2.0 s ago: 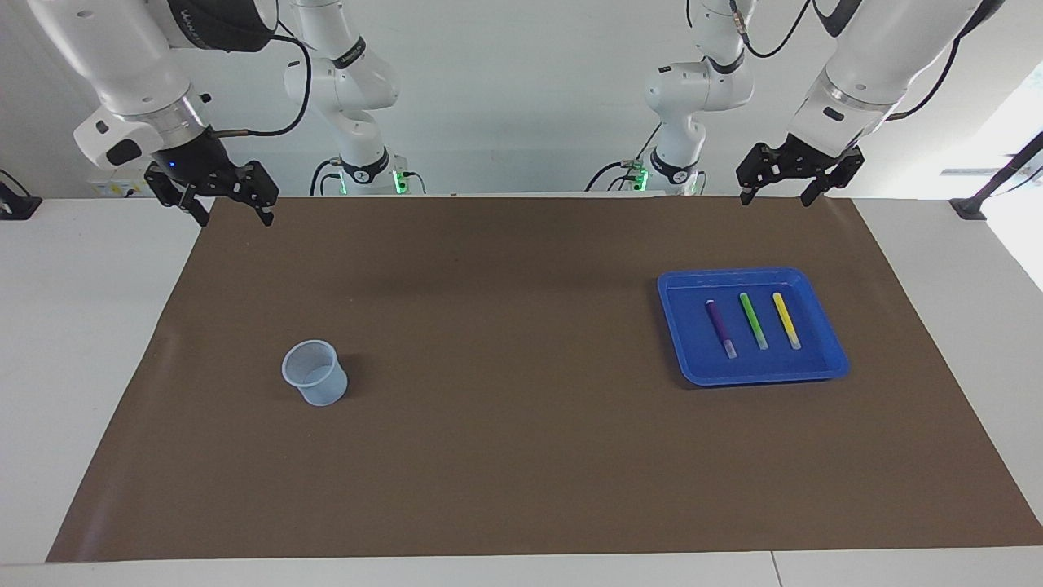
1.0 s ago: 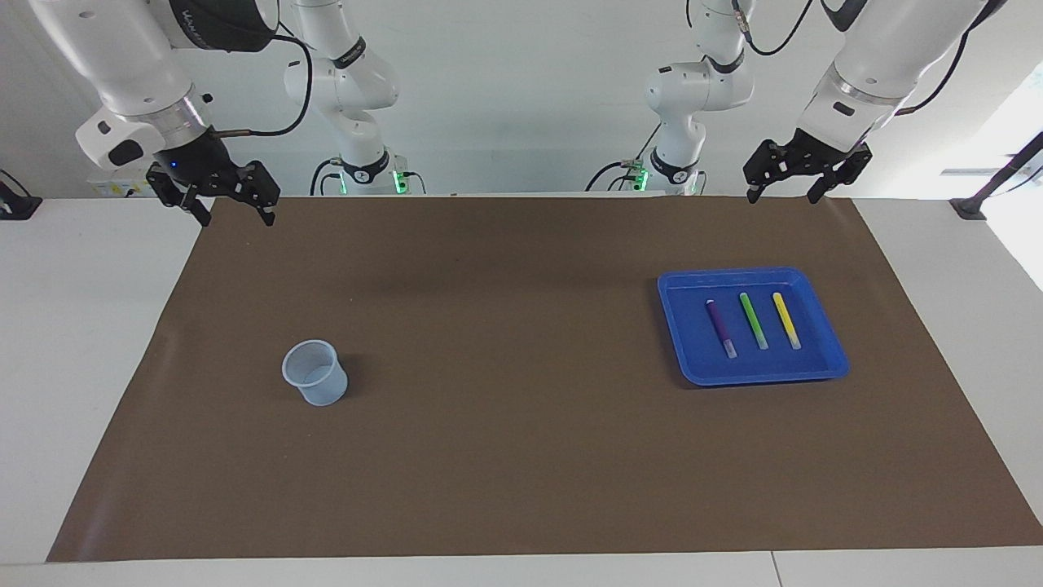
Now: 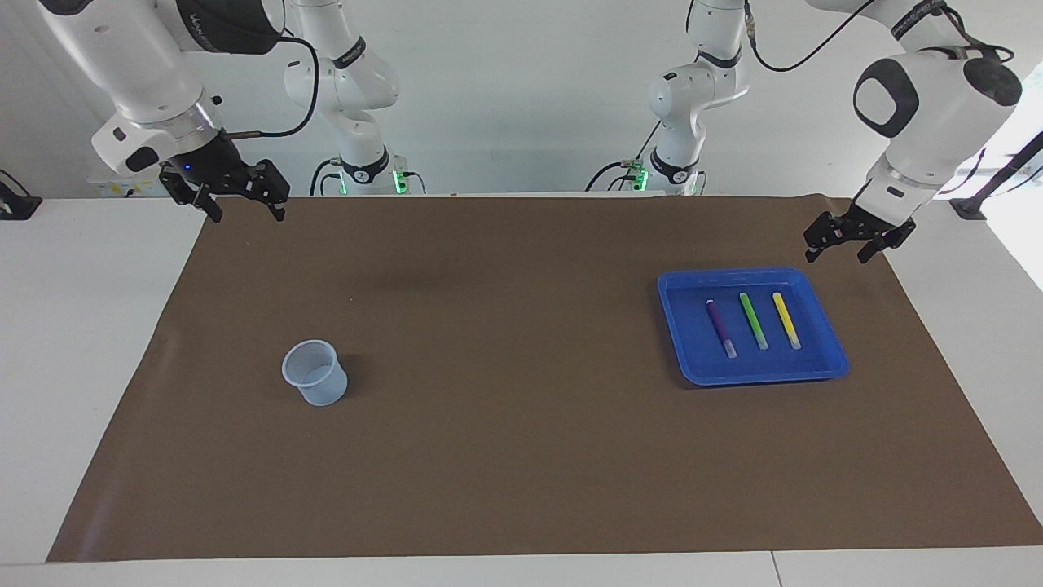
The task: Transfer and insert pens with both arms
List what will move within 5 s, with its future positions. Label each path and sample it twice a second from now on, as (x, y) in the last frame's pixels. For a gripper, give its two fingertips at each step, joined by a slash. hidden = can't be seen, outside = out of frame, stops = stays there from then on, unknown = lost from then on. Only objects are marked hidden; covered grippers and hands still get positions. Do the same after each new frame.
yellow pen: (785, 320) (785, 320) (785, 320) (785, 320) (785, 320) (787, 320) (790, 321) (791, 320) (780, 307) (710, 277) (623, 254)
robot's left gripper: (803, 270)/(850, 272) (783, 294)/(825, 298) (780, 310)/(820, 316) (775, 320)/(811, 325) (777, 321)/(810, 323) (783, 324)/(807, 325) (789, 327)/(800, 327) (790, 328)/(798, 328) (788, 314)/(796, 313) (712, 286)/(717, 282) (611, 257)/(612, 250)
robot's right gripper: (220, 217)/(278, 216) (257, 222)/(309, 216) (315, 229)/(354, 219) (359, 232)/(381, 218) (422, 273)/(450, 261) (438, 269)/(462, 257) (463, 264)/(491, 248) (472, 264)/(503, 239) (471, 265)/(502, 238) (469, 263)/(500, 237) (477, 253)/(508, 226)

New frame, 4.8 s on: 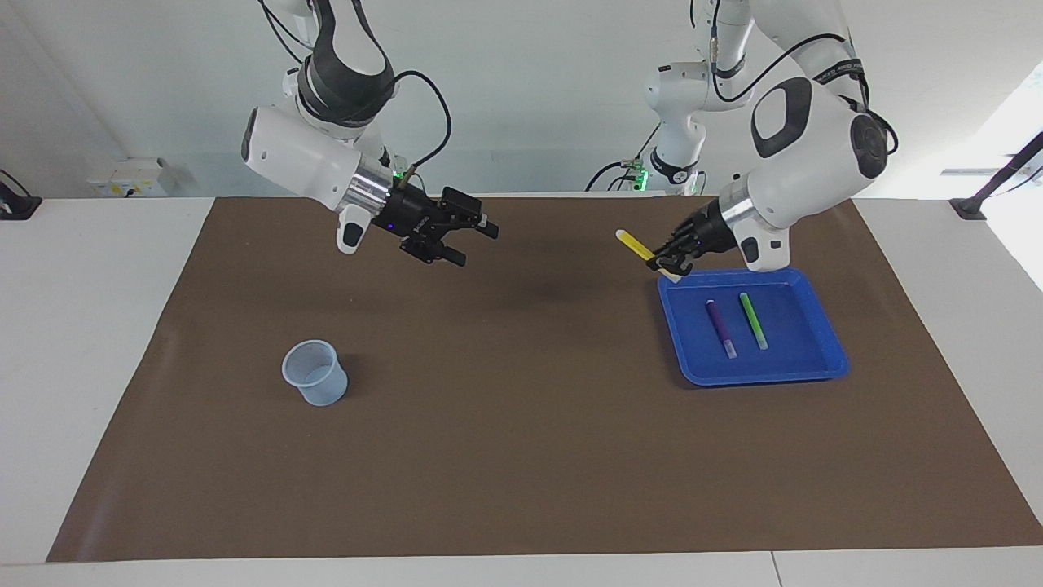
yellow pen: (647, 254) (575, 254) (562, 252) (556, 249) (556, 249) (557, 249) (558, 248) (559, 247) (520, 260) (401, 291) (324, 311)
robot's left gripper: (640, 263)/(643, 256) (577, 264)/(576, 256) (571, 262)/(569, 254) (563, 258)/(562, 250) (562, 257)/(561, 249) (564, 257)/(562, 249) (566, 257)/(564, 248) (582, 273)/(571, 231) (621, 282)/(612, 241) (688, 287)/(692, 252) (739, 283)/(772, 268)
robot's right gripper: (468, 259)/(498, 233) (511, 241)/(543, 212) (522, 250)/(548, 229) (532, 250)/(555, 233) (535, 249)/(557, 233) (540, 249)/(551, 241) (541, 248)/(548, 243) (543, 247)/(550, 242) (476, 274)/(484, 270) (386, 292)/(395, 289) (293, 315)/(304, 313)

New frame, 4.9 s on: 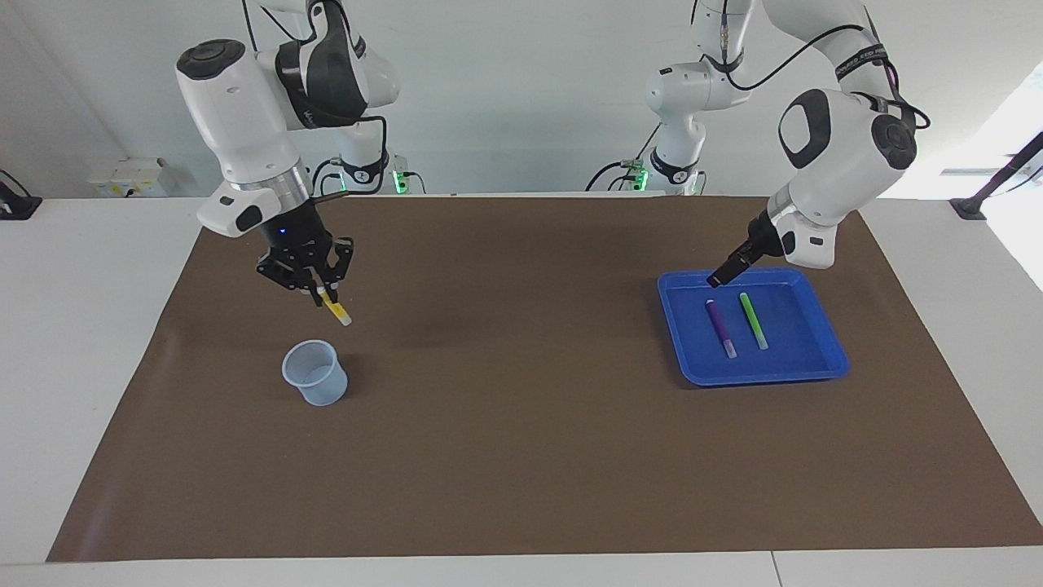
yellow pen: (331, 303) (291, 347) (298, 351) (311, 351) (316, 367) stops
green pen: (753, 321) (753, 321) (753, 321) (753, 321) (753, 321) (754, 321) (758, 316) (749, 290) (695, 265) (627, 265) (583, 248)
robot's left gripper: (727, 282)/(757, 263) (748, 308)/(790, 307) (740, 323)/(782, 327) (744, 326)/(777, 329) (745, 329)/(771, 331) (754, 332)/(761, 332) (759, 325)/(767, 325) (763, 301)/(770, 300) (704, 279)/(708, 274) (639, 275)/(638, 267) (589, 260)/(588, 252)
robot's right gripper: (307, 308)/(318, 306) (272, 350)/(283, 348) (293, 352)/(303, 350) (296, 351)/(312, 348) (275, 340)/(330, 328) (329, 310)/(380, 292) (403, 287)/(446, 272) (449, 249)/(488, 236) (497, 230)/(535, 217) (513, 229)/(548, 216) (530, 231)/(560, 218)

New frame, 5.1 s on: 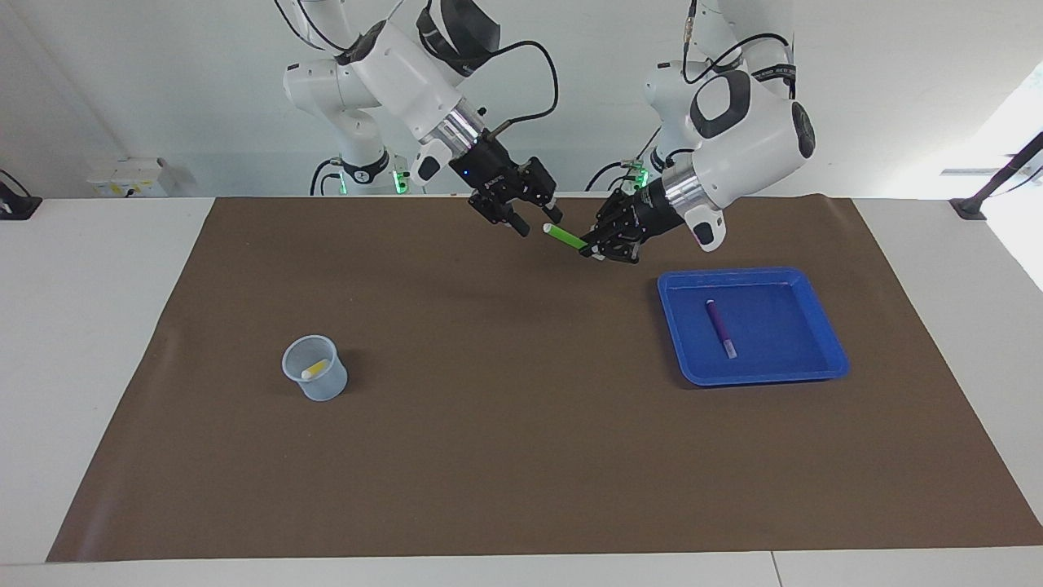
green pen: (574, 243) (569, 241) (569, 241) (569, 241) (569, 241) (569, 241) (514, 262) (420, 290) (337, 320) (316, 342) (317, 354)
robot's left gripper: (585, 255)/(584, 247) (581, 253)/(579, 245) (580, 251)/(579, 243) (581, 252)/(579, 244) (580, 253)/(579, 245) (577, 256)/(574, 232) (588, 262)/(582, 222) (633, 273)/(637, 240) (706, 281)/(730, 264) (715, 314)/(756, 313) (703, 331)/(744, 333)
robot's right gripper: (528, 233)/(559, 220) (533, 233)/(557, 223) (536, 233)/(555, 224) (543, 230)/(558, 224) (547, 230)/(554, 226) (546, 230)/(553, 227) (502, 249)/(510, 246) (414, 278)/(424, 275) (299, 306)/(310, 302) (302, 329)/(313, 326) (298, 333)/(308, 329)

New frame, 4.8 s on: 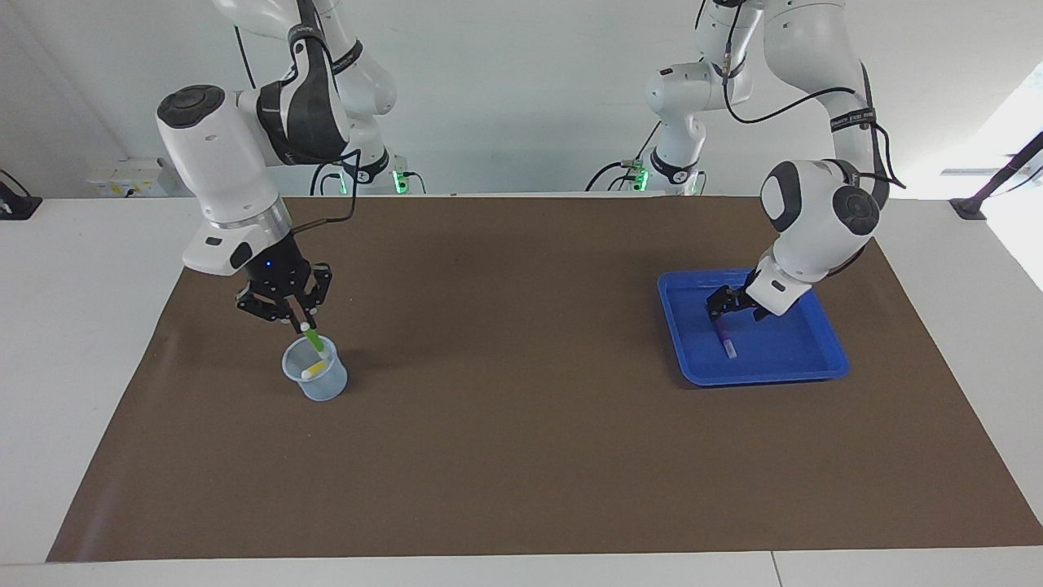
green pen: (318, 347) (316, 361) (315, 372) stops
purple pen: (720, 328) (720, 328) (720, 328) (720, 328) (726, 325) (726, 309) (707, 279) (621, 256) (575, 247) (553, 234) (554, 233)
robot's left gripper: (709, 325)/(751, 327) (699, 332)/(739, 336) (707, 335)/(734, 338) (717, 338)/(724, 338) (729, 333)/(737, 333) (730, 303)/(737, 303) (686, 280)/(690, 276) (630, 266)/(631, 259) (577, 257)/(577, 249) (560, 245)/(560, 238) (561, 245)/(561, 238)
robot's right gripper: (296, 331)/(306, 327) (290, 334)/(315, 325) (259, 316)/(317, 296) (248, 242)/(311, 224) (296, 206)/(358, 197) (373, 206)/(424, 196) (416, 205)/(456, 197) (451, 218)/(490, 207) (493, 226)/(533, 210) (519, 241)/(556, 227) (526, 236)/(562, 223)

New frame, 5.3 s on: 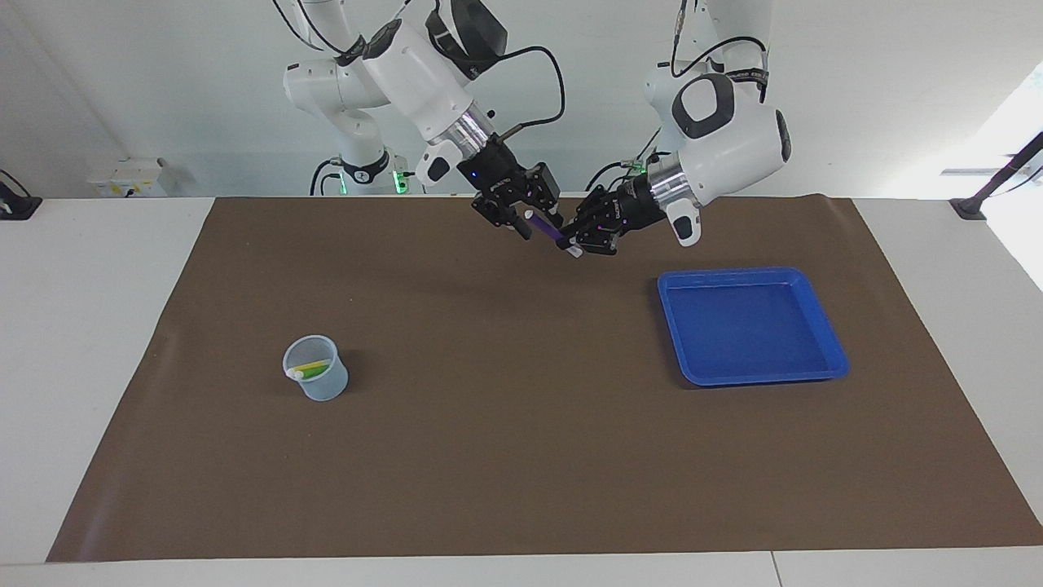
purple pen: (554, 233) (554, 233) (554, 235) (552, 236) (433, 246) (293, 275) (278, 321) (304, 340) (315, 365) stops
robot's left gripper: (561, 246)/(560, 239) (561, 246)/(560, 239) (561, 246)/(560, 239) (569, 260)/(565, 230) (587, 270)/(588, 237) (645, 271)/(661, 245) (727, 240)/(769, 228) (768, 196)/(824, 195) (768, 219)/(823, 215) (768, 238)/(821, 235) (768, 220)/(821, 218)
robot's right gripper: (530, 236)/(560, 225) (536, 235)/(555, 228) (542, 234)/(550, 231) (535, 234)/(543, 231) (438, 241)/(447, 238) (283, 272)/(295, 268) (271, 335)/(282, 331) (300, 342)/(310, 339) (272, 342)/(317, 327) (184, 260)/(250, 245) (186, 200)/(253, 188)

